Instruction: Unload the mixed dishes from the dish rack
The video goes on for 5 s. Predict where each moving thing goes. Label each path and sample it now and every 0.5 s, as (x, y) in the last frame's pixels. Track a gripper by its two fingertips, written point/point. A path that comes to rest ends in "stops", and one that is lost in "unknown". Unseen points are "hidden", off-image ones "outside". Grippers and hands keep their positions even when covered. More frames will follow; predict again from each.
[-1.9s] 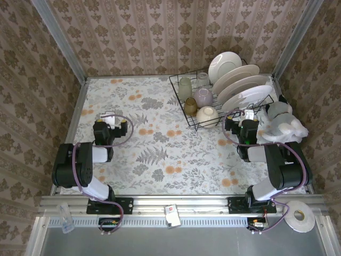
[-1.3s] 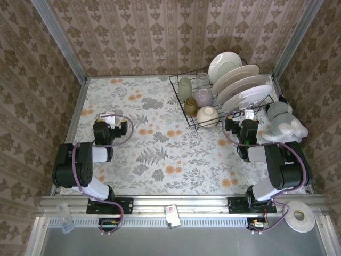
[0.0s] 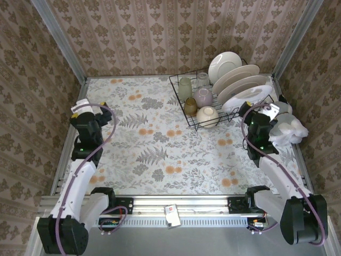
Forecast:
black wire dish rack: (221, 95) (221, 95) (221, 95) (221, 95) (221, 95) (220, 96) (217, 98) (205, 104) (190, 113) (188, 116) (189, 116)
multicolored squiggle plate: (247, 99) (247, 99) (247, 99) (247, 99) (247, 99) (247, 99) (245, 100) (234, 103) (221, 103) stops
pink, blue and red color-block plate: (242, 90) (242, 90) (242, 90) (242, 90) (242, 90) (242, 90) (239, 92) (228, 94) (211, 98) stops
large cream plate: (235, 80) (235, 80) (235, 80) (235, 80) (235, 80) (235, 80) (232, 82) (218, 85) (200, 91) (196, 92) (196, 92)
small white plate: (225, 69) (225, 69) (225, 69) (225, 69) (225, 69) (225, 69) (220, 71) (203, 76) (178, 86) (171, 91) (171, 92)
pale green tumbler: (185, 89) (185, 89) (185, 89) (185, 89) (185, 89) (185, 89) (181, 93) (171, 106) (160, 125) (162, 134) (164, 135)
clear drinking glass: (202, 81) (202, 81) (202, 81) (202, 81) (202, 81) (202, 81) (198, 84) (185, 94) (168, 109) (165, 115) (166, 116)
amber glass: (190, 107) (190, 107) (190, 107) (190, 107) (190, 107) (190, 107) (188, 111) (182, 122) (177, 139) (182, 145) (185, 145)
lavender bowl: (203, 98) (203, 98) (203, 98) (203, 98) (203, 98) (203, 98) (200, 102) (191, 110) (179, 124) (180, 129) (181, 129)
cream bowl: (207, 117) (207, 117) (207, 117) (207, 117) (207, 117) (207, 117) (206, 120) (201, 128) (197, 138) (201, 140) (204, 140)
robot's left gripper: (80, 113)/(101, 105) (90, 119)/(109, 110) (104, 118)/(122, 113) (116, 113)/(132, 114) (127, 113)/(140, 116) (128, 114)/(141, 117) (127, 113)/(140, 117) (128, 114)/(141, 118) (129, 114)/(142, 118) (129, 116)/(143, 121) (129, 117)/(144, 121)
robot's right gripper: (250, 104)/(268, 114) (251, 111)/(261, 126) (235, 111)/(241, 121) (228, 113)/(232, 120) (226, 113)/(228, 117) (226, 114)/(227, 116) (225, 116)/(226, 118) (221, 121)/(222, 122) (214, 127)/(215, 127) (218, 125)/(219, 125) (221, 117)/(226, 119)

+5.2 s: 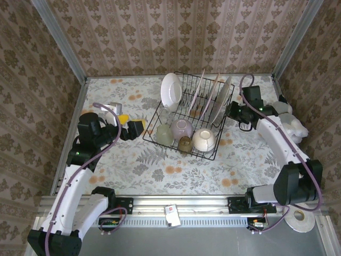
multicolored squiggle plate: (221, 101) (221, 101) (221, 101) (221, 101) (220, 100) (220, 96) (222, 87) (229, 80) (235, 74) (217, 69) (185, 76)
robot's left gripper: (129, 116)/(143, 121) (126, 115)/(141, 119) (123, 116)/(139, 119) (123, 116)/(139, 119) (123, 116)/(139, 119) (130, 116)/(143, 121) (132, 116)/(144, 120) (136, 114)/(146, 119) (139, 113)/(148, 116) (139, 106)/(146, 105) (142, 99)/(145, 98)
robot's right gripper: (228, 111)/(233, 113) (226, 94)/(239, 99) (224, 96)/(232, 100) (225, 95)/(228, 96) (225, 96)/(226, 96) (225, 91)/(226, 91) (233, 85)/(233, 85) (243, 82)/(243, 82) (254, 79)/(255, 79) (239, 71)/(240, 71) (208, 83)/(209, 83)

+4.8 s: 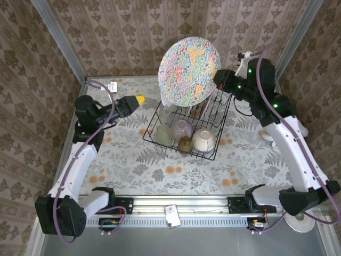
multicolored squiggle plate: (189, 71) (178, 85) (175, 85) (174, 83) (167, 81) (142, 75) (116, 76) (112, 89) (108, 99) stops
robot's left gripper: (140, 100)/(143, 99) (146, 100)/(148, 98) (150, 97)/(152, 95) (149, 93)/(150, 92) (148, 96)/(148, 96) (126, 85)/(126, 85) (95, 92)/(95, 92) (98, 107)/(98, 107) (97, 111)/(97, 111) (97, 112)/(97, 109) (94, 117)/(96, 102)
robot's right gripper: (216, 74)/(216, 74) (205, 85)/(205, 85) (202, 86)/(203, 86) (202, 85)/(202, 85) (197, 84)/(205, 91) (204, 93)/(216, 98) (210, 102)/(223, 107) (211, 106)/(226, 111) (210, 109)/(225, 112) (204, 114)/(217, 116) (204, 113)/(217, 115)

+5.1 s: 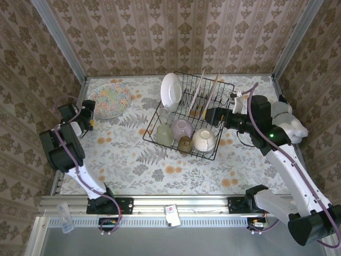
pink, blue and red color-block plate: (210, 97) (210, 97) (210, 97) (210, 97) (210, 97) (210, 97) (210, 94) (211, 91) (215, 87) (228, 88) (238, 93)
robot's left gripper: (93, 120)/(95, 104) (83, 119)/(89, 101) (113, 107)/(126, 106) (127, 117)/(139, 121) stops
robot's right gripper: (204, 113)/(217, 115) (208, 105)/(224, 108) (208, 94)/(223, 97) (210, 90)/(217, 92) (210, 90)/(215, 92) (212, 92)/(213, 92) (212, 91)/(213, 91) (213, 89)/(214, 89) (223, 82)/(223, 82) (238, 89)/(239, 90) (253, 100)/(253, 101)

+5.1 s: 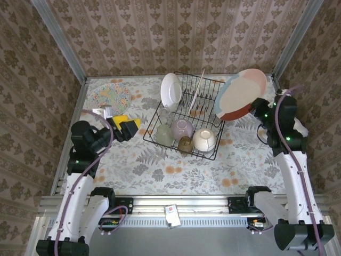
pink, blue and red color-block plate: (240, 94) (238, 83) (209, 82) (174, 90) (167, 93) (165, 93) (164, 92) (145, 85) (111, 79) (101, 89) (104, 93)
robot's left gripper: (127, 116)/(139, 120) (129, 116)/(138, 116) (133, 112)/(141, 112) (139, 111)/(145, 111) (141, 107)/(144, 106) (142, 106)/(143, 106) (142, 106)/(142, 105) (131, 99)/(131, 99) (95, 96)/(95, 95) (94, 106)/(94, 106) (97, 110)/(97, 110)
robot's right gripper: (255, 101)/(256, 101) (258, 95)/(258, 95) (225, 84)/(225, 84) (197, 90)/(198, 91) (193, 92)/(193, 92) (192, 91)/(192, 91) (190, 89)/(193, 92) (193, 96)/(200, 99) (196, 102)/(204, 104) (197, 108)/(205, 109) (197, 110)/(206, 110)

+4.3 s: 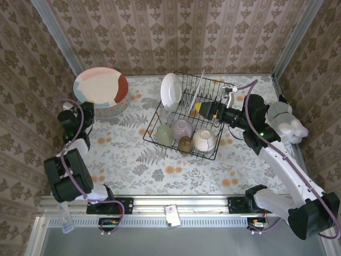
pink, blue and red color-block plate: (101, 87) (103, 92) (105, 96) (107, 99) (107, 101) stops
robot's left gripper: (92, 102)/(92, 102) (96, 110)/(96, 110) (97, 110)/(97, 109) (97, 111)/(97, 108) (97, 115)/(98, 104) (97, 120)/(100, 105) (96, 116)/(100, 100) (96, 116)/(100, 100) (95, 123)/(101, 107) (98, 120)/(102, 104) (99, 117)/(103, 101)
robot's right gripper: (196, 106)/(205, 107) (197, 109)/(206, 110) (197, 110)/(206, 111) (197, 111)/(206, 112) (197, 113)/(206, 114) (198, 113)/(206, 114) (198, 113)/(206, 114) (198, 114)/(207, 114) (198, 115)/(207, 116) (197, 117)/(206, 117) (198, 117)/(209, 118)

